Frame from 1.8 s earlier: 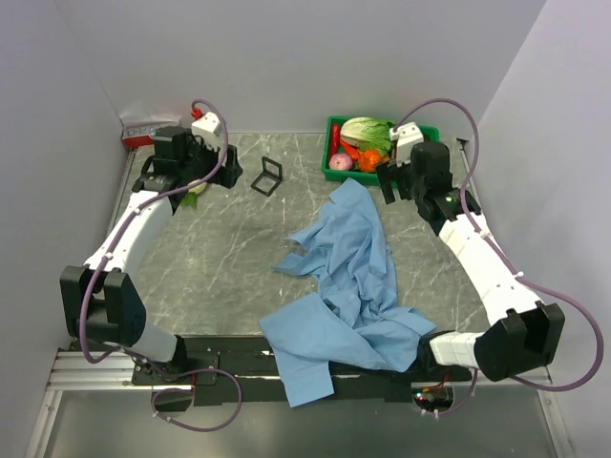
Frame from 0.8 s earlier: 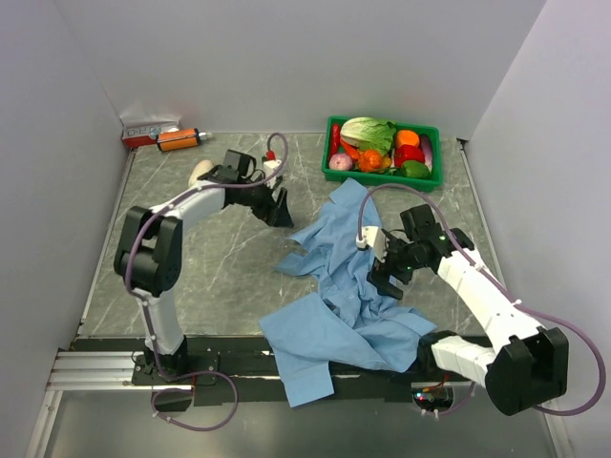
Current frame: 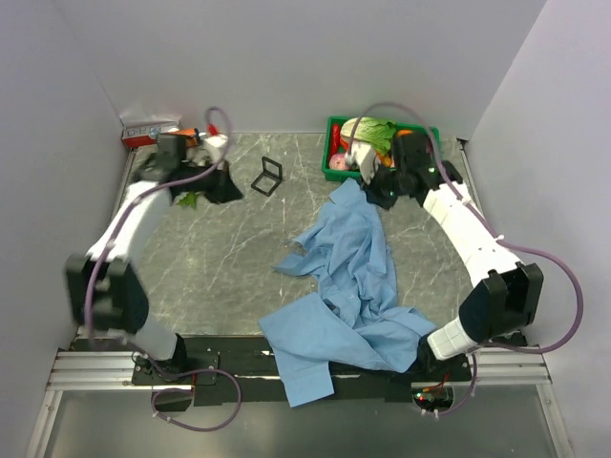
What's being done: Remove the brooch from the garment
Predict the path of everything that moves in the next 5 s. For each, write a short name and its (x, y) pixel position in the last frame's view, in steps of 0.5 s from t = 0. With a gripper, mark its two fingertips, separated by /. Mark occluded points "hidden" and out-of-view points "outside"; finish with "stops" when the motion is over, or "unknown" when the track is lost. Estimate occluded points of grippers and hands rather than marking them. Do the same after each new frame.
blue shirt: (346, 299) (346, 299) (346, 299) (346, 299) (346, 299) (346, 299) (326, 296) (316, 298) stops
robot's left gripper: (245, 197)/(245, 197) (271, 234)/(285, 236) (302, 241)/(302, 241) (240, 229)/(240, 229) (272, 239)/(284, 257) (290, 238)/(290, 238) (226, 221)/(226, 221) (169, 288)/(174, 301) (197, 237)/(218, 260) (203, 218)/(220, 230) (205, 238)/(215, 248)
robot's right gripper: (367, 202)/(368, 201) (364, 274)/(376, 250) (374, 278)/(377, 272) (360, 221)/(363, 216) (364, 277)/(375, 257) (371, 280)/(378, 269) (364, 236)/(364, 236) (373, 269)/(381, 255) (385, 292)/(391, 275) (375, 288)/(380, 271) (368, 289)/(372, 272)

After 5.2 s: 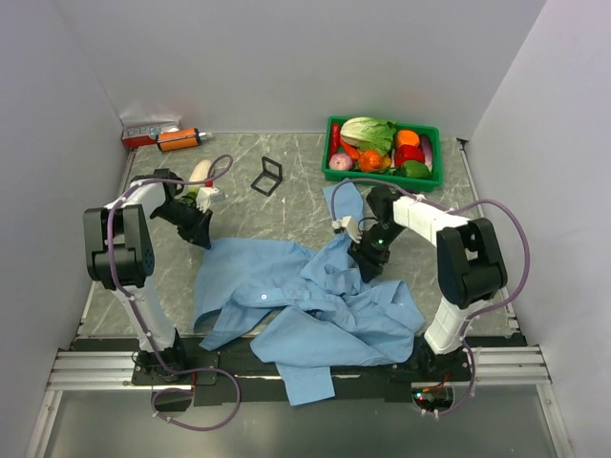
blue shirt: (313, 301) (301, 295) (294, 291) (294, 268) (292, 228) (289, 166) (289, 114) (284, 118) (288, 205) (300, 255) (304, 258)
silver flower brooch: hidden hidden hidden hidden (291, 261) (291, 208) (308, 189) (306, 183) (299, 263) (307, 308) (308, 304)
robot's left gripper: (210, 246)/(211, 247) (172, 210)/(172, 210) (172, 217)/(172, 217) (173, 218)/(173, 218) (153, 145)/(153, 145) (113, 70)/(113, 70) outside outside (114, 129)/(114, 129) (184, 189)/(184, 189) (178, 175)/(196, 187)
robot's right gripper: (365, 282)/(367, 273) (370, 235)/(375, 226) (343, 266)/(342, 249) (329, 256)/(329, 256) (400, 156)/(400, 156) (436, 108)/(436, 108) (493, 5)/(493, 5) (519, 6)/(519, 6) (447, 149)/(447, 149) (412, 198)/(412, 198) (411, 196)/(424, 189)

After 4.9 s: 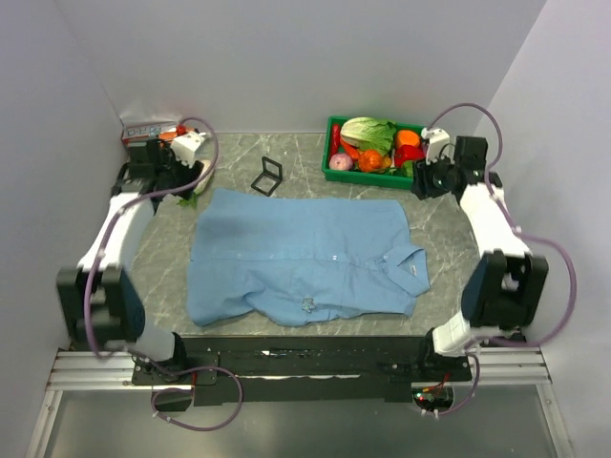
blue shirt: (304, 258) (304, 258) (301, 240) (299, 239) (298, 239) stops
silver flower brooch: (308, 304) (308, 304) (314, 275) (314, 274) (314, 274) (314, 275) (313, 276) (306, 260) hidden hidden hidden
small black hinged display case: (267, 177) (267, 177) (268, 168) stops
robot's left gripper: (179, 174)/(197, 184) (198, 277)/(205, 293) (192, 257)/(199, 271) (204, 233)/(213, 249) (224, 232)/(238, 238) (221, 233)/(235, 238) (221, 235)/(234, 240) (256, 237)/(266, 251) (295, 246)/(298, 265) (302, 252)/(303, 262) (298, 249)/(299, 259)
robot's right gripper: (411, 190)/(424, 185) (391, 289)/(396, 274) (401, 242)/(408, 232) (371, 233)/(378, 220) (322, 265)/(326, 258) (313, 269)/(316, 264) (315, 271)/(315, 271) (309, 253)/(309, 253) (310, 259)/(310, 259) (307, 252)/(307, 252) (306, 251)/(306, 251)

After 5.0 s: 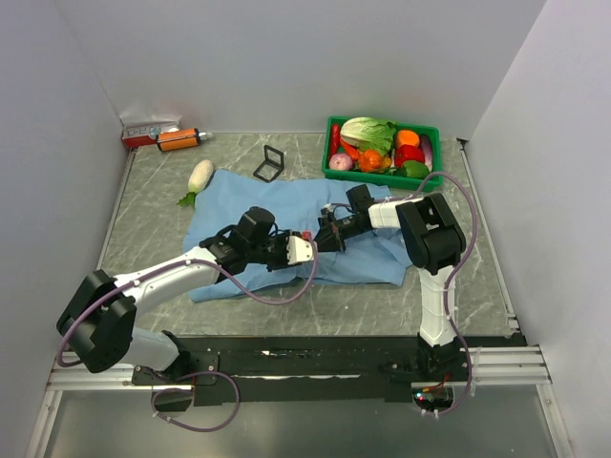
silver flower brooch: hidden (305, 249) (304, 260) (302, 257) (302, 255) (303, 257) (301, 267) stops
robot's left gripper: (297, 249)/(298, 259) (282, 239)/(289, 247) (291, 248)/(293, 250) (293, 254)/(294, 255) (295, 256)/(296, 257) (299, 254)/(299, 254) (290, 235)/(297, 245) (299, 231)/(312, 247) (309, 207)/(324, 227) (296, 221)/(309, 239) (302, 241)/(314, 262)
robot's right gripper: (306, 251)/(306, 251) (309, 244)/(309, 244) (308, 254)/(308, 254) (306, 251)/(306, 251) (306, 249)/(306, 249) (305, 244)/(305, 244) (315, 238)/(317, 237) (372, 214)/(382, 211) (382, 209)/(396, 200) (384, 240)/(406, 230) (381, 241)/(403, 232)

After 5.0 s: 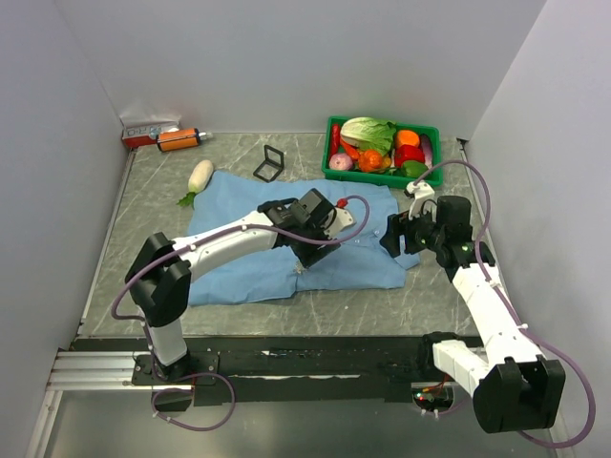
blue shirt: (297, 239) (297, 239) (295, 238) (292, 236) (286, 238) (286, 243) (286, 247) (287, 251) (287, 255) stops
silver flower brooch: (301, 267) hidden hidden hidden (285, 260) (285, 262) (285, 264) (289, 263) (294, 263) (297, 261) (300, 260)
robot's left gripper: (301, 240)/(313, 260) (303, 260)/(312, 280) (295, 255)/(297, 259) (296, 260)/(296, 260) (287, 259)/(287, 259) (287, 260)/(287, 260) (283, 265)/(283, 265) (290, 263)/(290, 263) (294, 262)/(294, 262) (291, 266)/(291, 266) (296, 260)/(296, 260)
robot's right gripper: (381, 241)/(403, 232) (380, 240)/(402, 231) (377, 241)/(399, 233) (371, 244)/(390, 235) (328, 272)/(336, 247) (304, 277)/(309, 256) (299, 278)/(305, 258) (295, 277)/(296, 275) (295, 283)/(298, 271) (308, 262)/(313, 245) (304, 266)/(309, 253)

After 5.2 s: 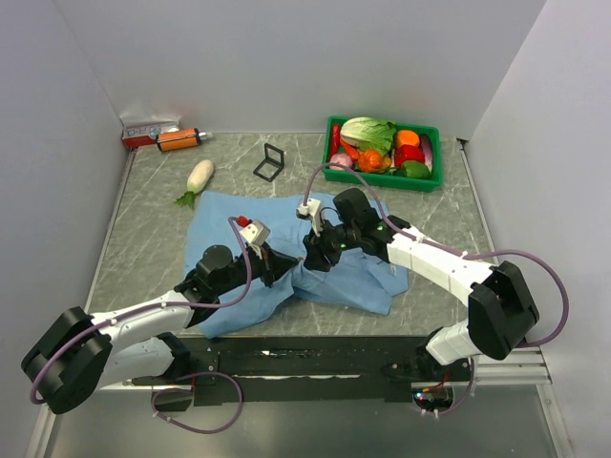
silver flower brooch: (301, 260) (302, 261) (304, 260) (305, 261) (305, 259) (303, 258) (298, 261) (294, 263) (291, 266) stops
robot's left gripper: (297, 260)/(297, 260) (299, 261)/(299, 261) (299, 261)/(299, 261) (300, 262)/(300, 262) (301, 263)/(301, 263) (296, 258)/(296, 258) (291, 261)/(291, 261) (286, 262)/(286, 262) (287, 265)/(287, 265) stops
robot's right gripper: (303, 267)/(307, 257) (298, 273)/(305, 262) (311, 266)/(312, 250) (308, 264)/(308, 256) (307, 266)/(306, 259) (306, 271)/(309, 258) (308, 269)/(308, 269) (302, 271)/(304, 261) (291, 268)/(292, 260) (287, 267)/(287, 263) (287, 266)/(287, 266)

